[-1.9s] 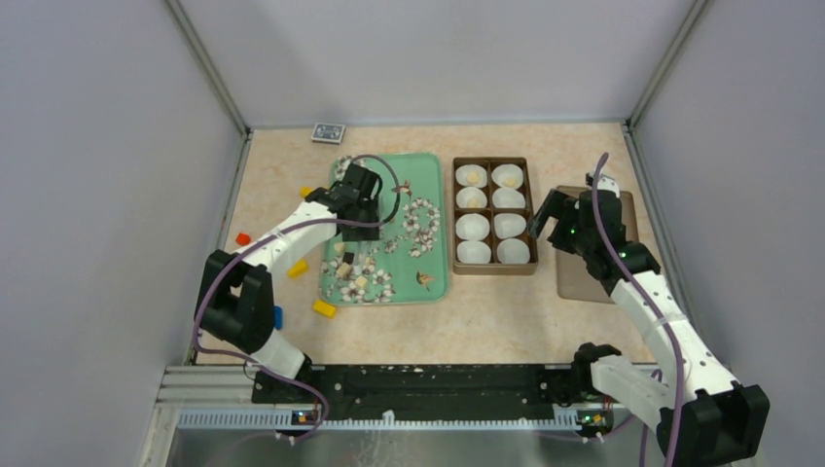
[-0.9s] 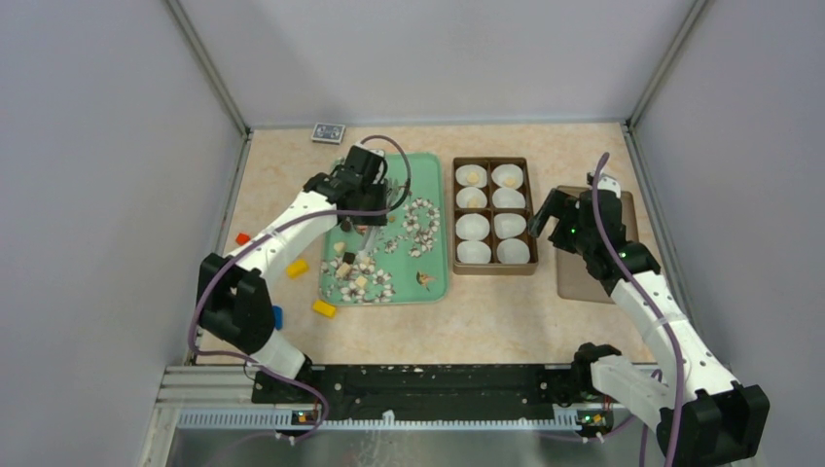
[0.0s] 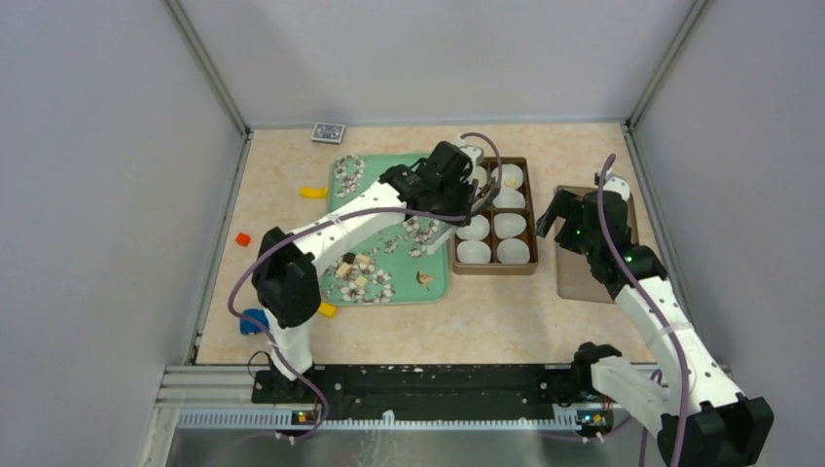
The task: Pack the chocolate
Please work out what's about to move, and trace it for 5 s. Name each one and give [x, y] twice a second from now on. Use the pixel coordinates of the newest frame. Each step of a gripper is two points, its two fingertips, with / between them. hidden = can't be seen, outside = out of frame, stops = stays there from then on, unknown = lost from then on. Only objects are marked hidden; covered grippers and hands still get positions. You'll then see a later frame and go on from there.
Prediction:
metal tongs: [463, 218] [478, 222] [478, 222] [478, 220] [440, 223] [389, 237] [379, 242] [378, 243] [378, 239] [401, 240] [435, 246]
dark square chocolate: [492, 188] [508, 196] [509, 198] stops
robot's left gripper: [459, 219]/[468, 221] [475, 224]/[483, 227] [476, 223]/[484, 227] [476, 223]/[484, 226] [450, 213]/[457, 215] [380, 243]/[387, 244] [373, 244]/[384, 245] [374, 246]/[387, 248] [376, 247]/[385, 248] [392, 237]/[402, 239] [437, 246]/[445, 250]

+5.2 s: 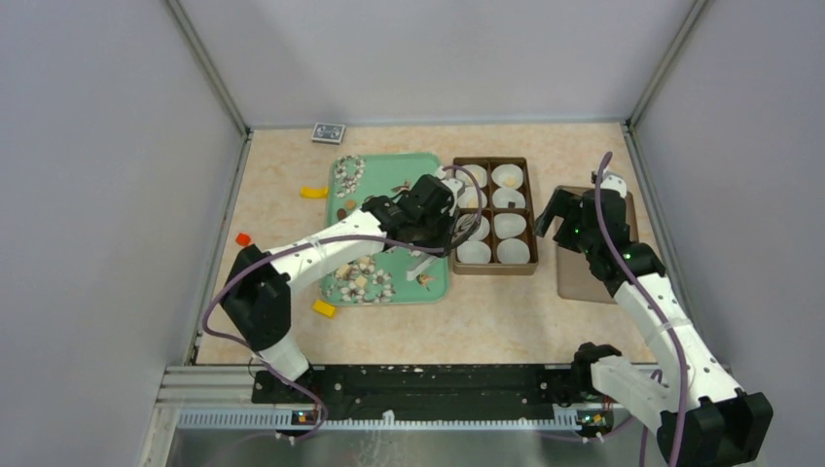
metal tongs: [446, 246] [447, 245] [441, 240] [404, 237] [355, 242] [347, 248] [341, 247] [339, 246] [339, 248] [361, 252] [403, 256]
dark round chocolate: [342, 213] [342, 213] [342, 213] hidden hidden hidden hidden hidden hidden hidden [456, 235]
robot's left gripper: [441, 249]/[450, 252] [442, 249]/[452, 253] [444, 244]/[452, 247] [407, 233]/[417, 235] [347, 249]/[359, 248] [333, 258]/[348, 255] [334, 253]/[349, 250] [338, 254]/[353, 251] [339, 255]/[351, 253] [344, 253]/[355, 252] [389, 258]/[399, 261]

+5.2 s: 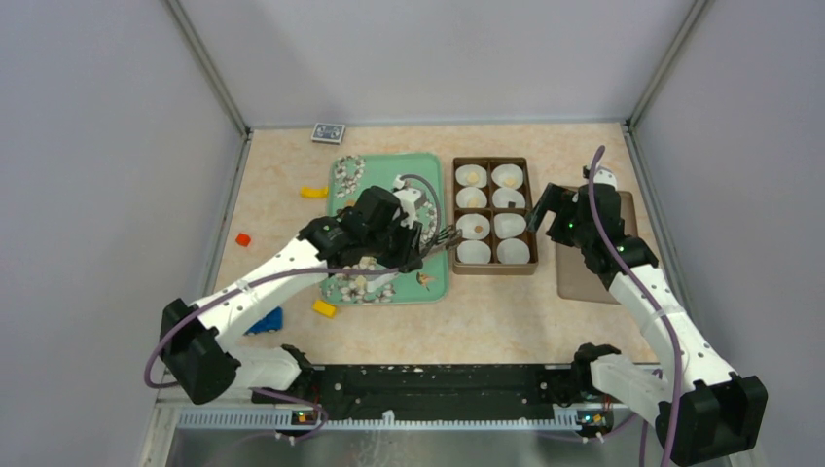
metal tongs: [416, 258] [427, 257] [434, 257] [437, 254] [376, 236] [342, 235] [341, 238] [344, 237] [365, 235] [390, 234] [415, 232]
dark round chocolate: [456, 235] [467, 240] [474, 247] [480, 253] stops
brown oval chocolate: hidden [349, 205] [349, 205] [349, 205] hidden hidden hidden hidden hidden hidden [455, 200]
robot's left gripper: [410, 260]/[420, 264] [431, 258]/[441, 262] [433, 260]/[444, 265] [435, 258]/[444, 262] [379, 224]/[388, 225] [336, 243]/[349, 240] [336, 247]/[350, 243] [335, 245]/[350, 241] [344, 243]/[354, 240] [350, 237]/[360, 236] [409, 233]/[418, 236]

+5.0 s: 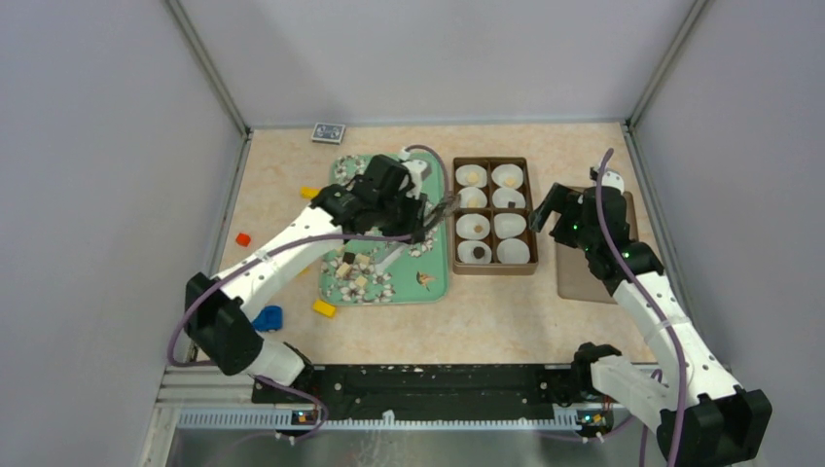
metal tongs: [416, 232] [449, 237] [472, 237] [473, 237] [474, 236] [429, 232] [374, 228] [344, 225] [347, 224] [350, 223] [373, 226]
brown oval chocolate: [455, 200] [488, 207] [509, 210] [511, 215] [513, 231] stops
robot's left gripper: [414, 234]/[423, 237] [463, 237]/[471, 240] [469, 241]/[477, 245] [468, 239]/[478, 244] [470, 238]/[479, 243] [450, 226]/[459, 229] [352, 227]/[365, 226] [341, 233]/[355, 232] [341, 232]/[355, 231] [347, 229]/[357, 228] [355, 221]/[365, 221]
robot's right gripper: [532, 214]/[568, 227] [544, 213]/[581, 228] [547, 215]/[585, 230] [544, 216]/[582, 231] stops

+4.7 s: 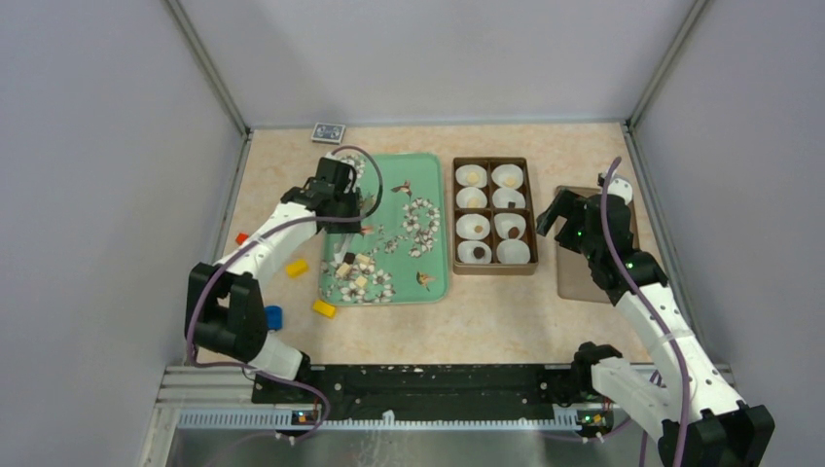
metal tongs: [351, 223] [393, 228] [428, 239] [460, 254] [479, 262] [480, 261] [472, 252] [407, 229] [281, 204] [286, 199] [297, 218]
tan square chocolate: hidden [441, 195] [465, 210] [501, 232] [521, 245] [519, 251] [514, 259] stops
robot's left gripper: [349, 230]/[359, 229] [374, 223]/[384, 224] [443, 246]/[452, 251] [475, 261]/[484, 267] [475, 263]/[483, 269] [475, 260]/[485, 268] [476, 254]/[483, 260] [415, 209]/[422, 212] [284, 208]/[292, 204] [283, 205]/[292, 201] [284, 221]/[295, 217]
robot's right gripper: [540, 217]/[576, 231] [544, 218]/[580, 233] [554, 211]/[591, 228] [561, 210]/[598, 227] [561, 209]/[599, 227] [561, 209]/[599, 227] [560, 209]/[598, 227] [559, 208]/[596, 226] [556, 209]/[593, 226] stops

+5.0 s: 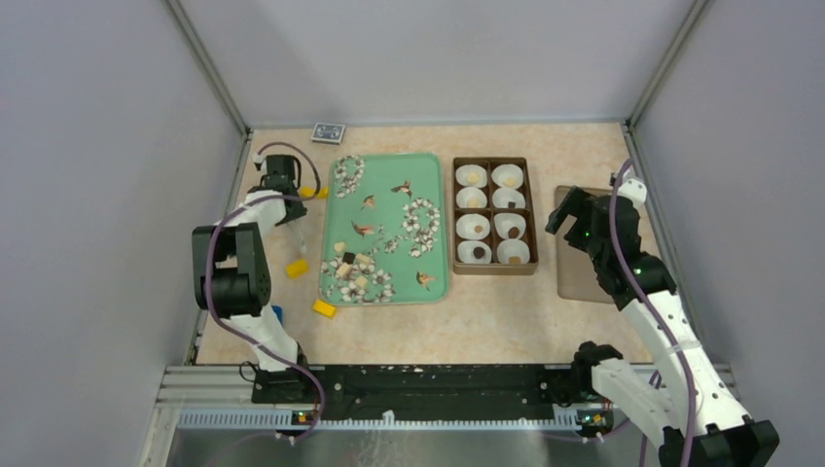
brown box lid: [598, 245] [598, 245] [598, 247] [598, 253] [600, 254] [602, 251] [605, 248] [585, 213] [554, 168] [529, 139] [514, 124]
robot's left gripper: [284, 220]/[294, 216] [280, 231]/[302, 222] [299, 200]/[325, 190] [354, 202]/[381, 198] [365, 204]/[391, 200] [376, 199]/[404, 195] [380, 190]/[408, 187] [394, 188]/[421, 188] [415, 183]/[436, 184] [428, 175]/[436, 180] [449, 166]/[441, 166]
robot's right gripper: [553, 214]/[591, 229] [551, 228]/[588, 243] [559, 242]/[575, 250] [559, 238]/[561, 239] [562, 239]/[566, 240] [571, 235]/[572, 235] [582, 217]/[583, 217] [579, 188]/[580, 189] [544, 161]/[545, 161] [525, 114]/[525, 114] [530, 119]/[529, 119]

